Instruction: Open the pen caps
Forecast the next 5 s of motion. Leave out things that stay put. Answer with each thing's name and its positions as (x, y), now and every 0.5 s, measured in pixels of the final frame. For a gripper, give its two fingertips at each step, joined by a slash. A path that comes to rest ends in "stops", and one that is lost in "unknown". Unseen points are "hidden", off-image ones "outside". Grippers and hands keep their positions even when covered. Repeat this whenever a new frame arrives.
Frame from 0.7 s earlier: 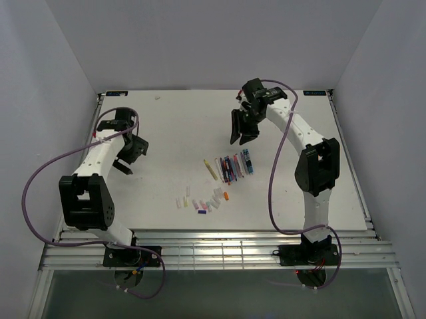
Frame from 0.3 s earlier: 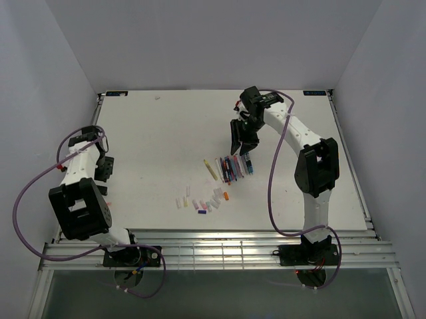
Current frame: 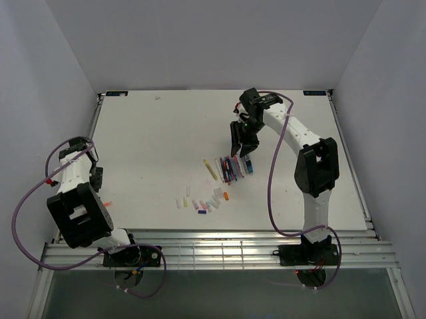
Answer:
orange highlighter pen: (100, 206) (100, 206) (100, 206) (99, 204) (98, 201) (118, 181) (171, 140) (204, 132) (199, 136) (198, 139) (197, 139)
translucent pale orange pen cap: (107, 204) (107, 204) (107, 204) (107, 203) (106, 200) (126, 183) (169, 148) hidden (202, 146) stops
robot's left gripper: (96, 205)/(99, 186) (95, 212)/(97, 194) (95, 214)/(97, 196) (95, 208)/(96, 196) (94, 202)/(94, 202) (113, 185)/(113, 185) (175, 137)/(176, 136) (205, 134)/(205, 133) (200, 139)/(201, 139) stops
robot's right gripper: (232, 156)/(239, 157) (231, 157)/(239, 158) (231, 158)/(238, 158) (230, 159)/(238, 159) (230, 159)/(237, 159) (229, 157)/(237, 157) (211, 157)/(216, 159) (197, 148)/(203, 154) stops

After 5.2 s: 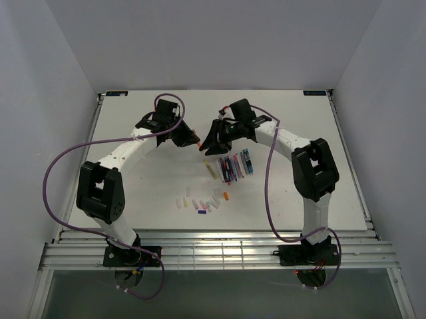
orange highlighter pen: (197, 139) (197, 139) (196, 139) (196, 136) (196, 146) (187, 145) (195, 161) (201, 170) (203, 172) (200, 172) (199, 172)
translucent pale orange pen cap: (201, 148) (201, 149) (201, 149) (202, 147) hidden hidden hidden hidden hidden (233, 194) (234, 193)
robot's left gripper: (198, 141)/(198, 140) (198, 141)/(198, 141) (197, 142)/(197, 142) (197, 138)/(198, 138) (198, 151)/(199, 151) (185, 143)/(186, 142) (195, 161)/(195, 161) (201, 171)/(202, 171) (201, 172)/(206, 169) (198, 174)/(209, 169) (194, 170)/(207, 164)
robot's right gripper: (200, 149)/(205, 153) (198, 150)/(200, 152) (196, 153)/(198, 154) (201, 151)/(202, 151) (203, 164)/(204, 164) (211, 165)/(212, 165) (237, 191)/(238, 191) (238, 195)/(239, 195) (233, 197)/(236, 197) (229, 194)/(236, 194) (228, 188)/(237, 187)

